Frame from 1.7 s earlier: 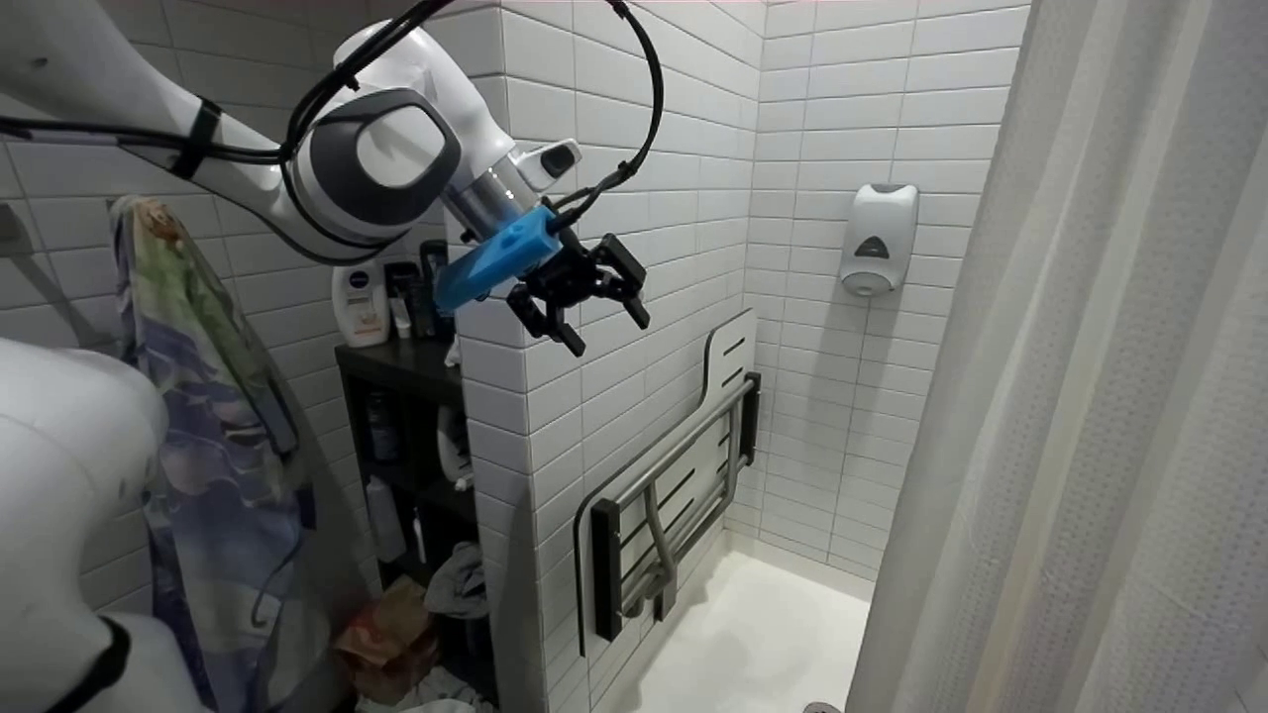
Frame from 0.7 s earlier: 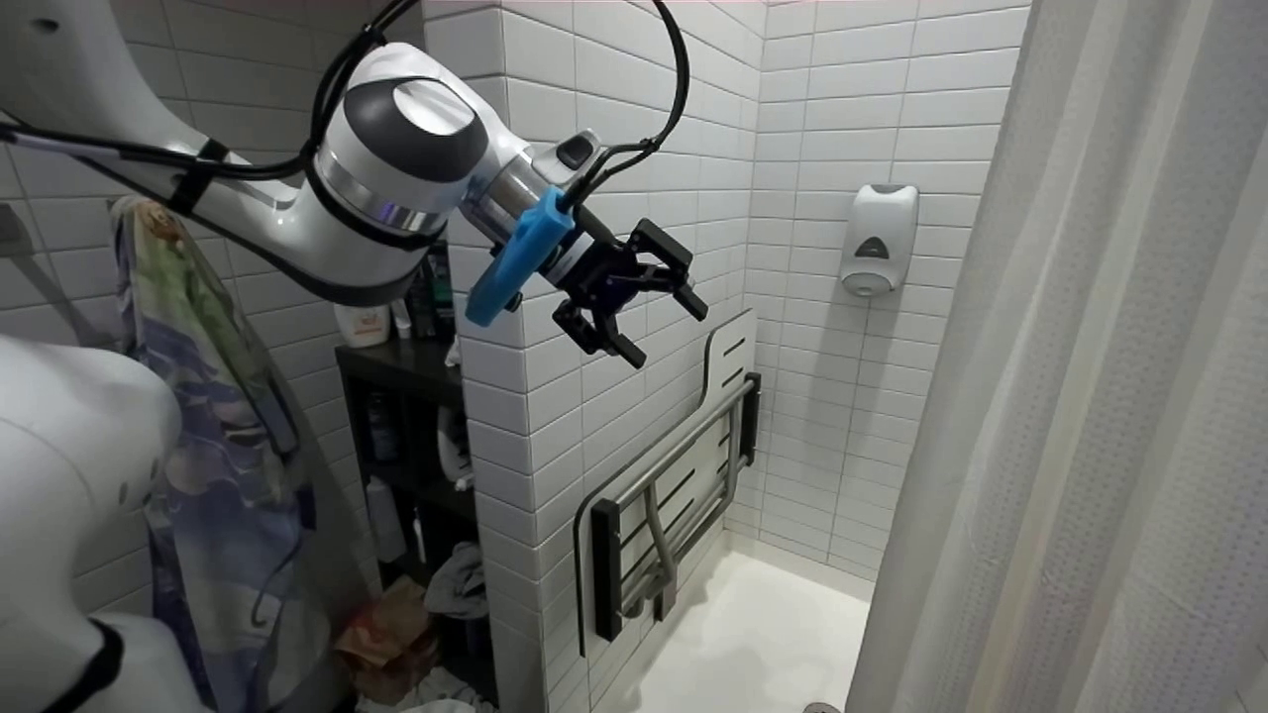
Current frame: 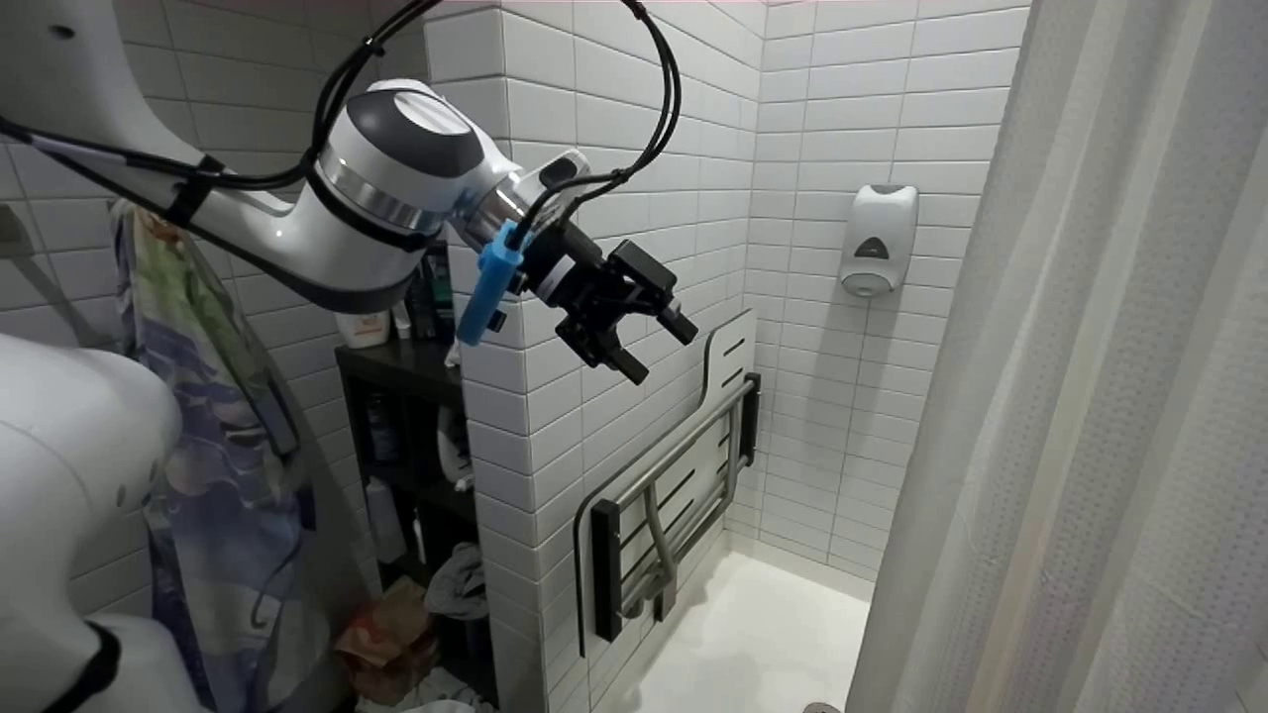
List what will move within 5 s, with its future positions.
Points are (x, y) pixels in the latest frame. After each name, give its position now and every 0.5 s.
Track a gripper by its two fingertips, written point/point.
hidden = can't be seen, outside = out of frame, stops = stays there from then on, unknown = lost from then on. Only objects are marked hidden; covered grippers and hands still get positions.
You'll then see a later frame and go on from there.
white shower curtain: (1102, 376) (1102, 376) (1102, 376) (1102, 376) (1102, 376) (1102, 376) (1102, 376) (1108, 378) (1119, 380) (1110, 377) (1073, 372)
gripper: (692, 340)/(646, 378) (754, 379)/(721, 410) (830, 442)/(780, 450) (877, 403)/(810, 406) (893, 359)/(829, 358) (923, 347)/(872, 336) (958, 377)/(912, 364) (1005, 404)/(962, 396) (997, 413)/(981, 410) (975, 414)/(974, 414) (863, 397)/(861, 396)

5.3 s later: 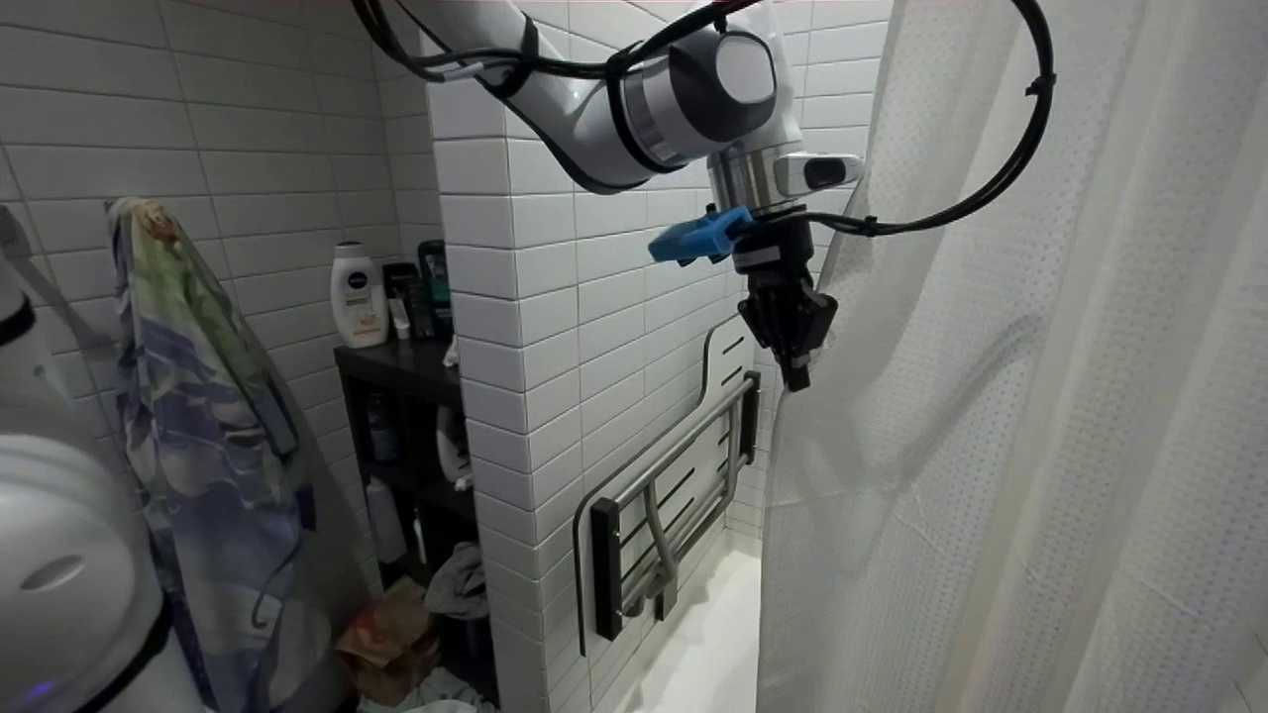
white shower curtain: (1038, 368) (1010, 364) (976, 360) (938, 355) (893, 348) (857, 344) (843, 344) (856, 347) (902, 348) (937, 348) (925, 343)
gripper: (799, 391)/(798, 391) (739, 390)/(738, 389) (671, 369)/(670, 369) (601, 350)/(599, 349) (540, 334)/(539, 334) (496, 328)/(494, 327) (470, 326)/(468, 325) (461, 331)/(453, 330) (484, 349)/(440, 339) (602, 335)/(536, 326) (707, 336)/(640, 332)

